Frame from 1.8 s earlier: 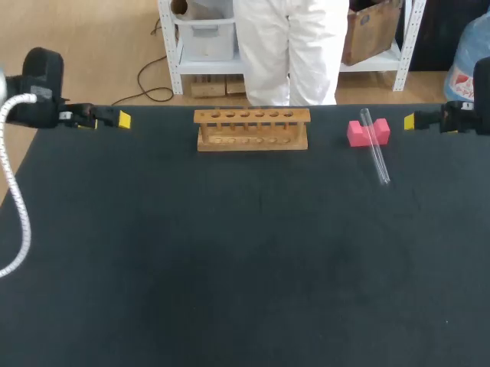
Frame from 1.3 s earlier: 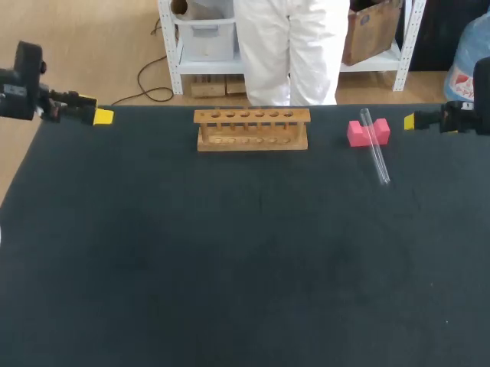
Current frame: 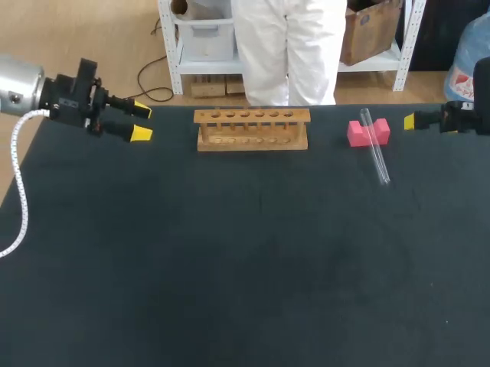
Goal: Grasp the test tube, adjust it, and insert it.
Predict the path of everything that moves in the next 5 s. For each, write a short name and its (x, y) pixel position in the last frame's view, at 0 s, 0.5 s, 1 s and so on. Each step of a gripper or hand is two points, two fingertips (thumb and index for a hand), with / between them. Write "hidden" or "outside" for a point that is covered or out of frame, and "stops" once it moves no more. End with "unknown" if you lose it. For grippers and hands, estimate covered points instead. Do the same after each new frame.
robot's right gripper: (408, 125)/(442, 128) (408, 125)/(442, 128) (403, 126)/(439, 123) (378, 130)/(416, 124) (366, 147)/(405, 140) (359, 151)/(398, 142) (359, 151)/(398, 142) (358, 151)/(396, 143) (366, 149)/(386, 145) (372, 150)/(381, 148) (374, 147)/(383, 146)

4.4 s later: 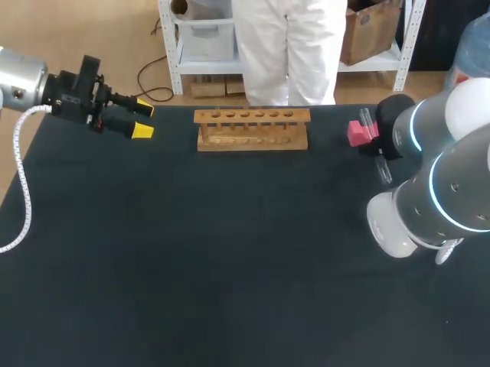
clear glass test tube: (376, 145) (378, 144) (379, 139) (365, 129) (326, 122) (297, 128) (290, 125) (285, 131) (282, 134) (283, 129) (289, 126)
robot's right gripper: (370, 151)/(383, 148) (373, 149)/(382, 147) (373, 144)/(382, 142) (366, 135)/(376, 133) (320, 125)/(329, 122) (292, 132)/(301, 130) (285, 131)/(295, 129) (279, 133)/(288, 132) (278, 137)/(287, 136) (278, 137)/(287, 136) (284, 133)/(293, 132)

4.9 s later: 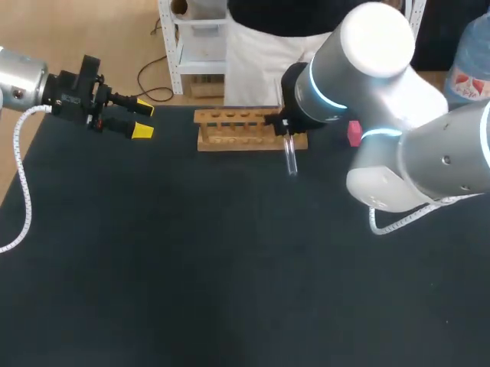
clear glass test tube: (286, 127) (302, 123) (308, 121) (314, 120) (317, 119) (317, 120) (317, 121) (317, 122) (317, 122) (317, 120) (302, 120)
human hand: outside outside outside outside (298, 25)/(278, 47) (307, 58)/(290, 94) (316, 92)/(302, 142) outside outside outside outside
robot's right gripper: (281, 134)/(290, 133) (296, 129)/(305, 129) (306, 127)/(317, 127) (311, 128)/(321, 127) (311, 128)/(321, 127) (311, 128)/(321, 127) (311, 128)/(321, 127) (311, 128)/(321, 127) (311, 128)/(321, 127) (311, 126)/(321, 126) (294, 132)/(304, 131)

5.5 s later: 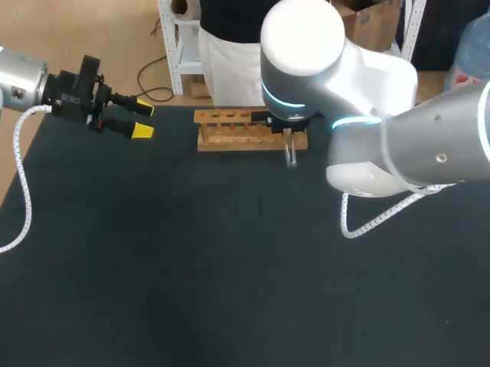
clear glass test tube: (286, 121) (284, 123) (284, 128) (282, 125) (292, 116) (302, 106) stops
robot's right gripper: (284, 131)/(294, 131) (281, 134)/(291, 134) (280, 139)/(290, 138) (278, 137)/(287, 137) (287, 129)/(297, 130) (296, 118)/(307, 118) (299, 120)/(310, 121) stops

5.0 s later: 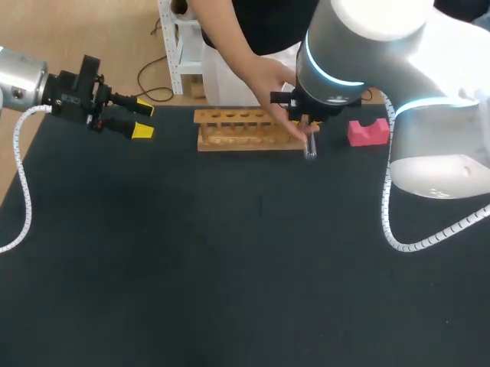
clear glass test tube: (305, 106) (305, 106) (300, 114) (284, 122) (284, 119) (285, 115) (285, 118) (283, 120) (281, 117) (282, 113) (292, 104)
human hand: (305, 86)/(307, 141) (284, 73)/(268, 127) outside outside outside outside outside outside outside outside outside
robot's right gripper: (300, 120)/(311, 121) (300, 120)/(311, 121) (295, 127)/(306, 128) (279, 136)/(289, 136) (279, 133)/(288, 133) (281, 128)/(291, 129) (280, 130)/(290, 130) (280, 136)/(289, 137) (279, 138)/(288, 138) (275, 127)/(285, 128) (284, 116)/(294, 117)

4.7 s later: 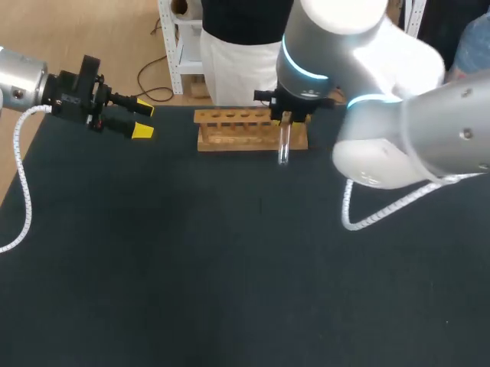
clear glass test tube: (287, 108) (294, 104) (296, 105) (292, 100) (289, 92) (288, 85) (287, 78) (286, 73) (284, 72) (281, 75) (279, 77)
robot's right gripper: (281, 121)/(291, 123) (286, 117)/(297, 119) (288, 118)/(299, 119) (287, 114)/(297, 116) (281, 106)/(291, 107) (281, 96)/(292, 97) (284, 79)/(294, 80) (280, 72)/(291, 73) (279, 72)/(289, 72) (276, 75)/(285, 75) (275, 82)/(284, 82)

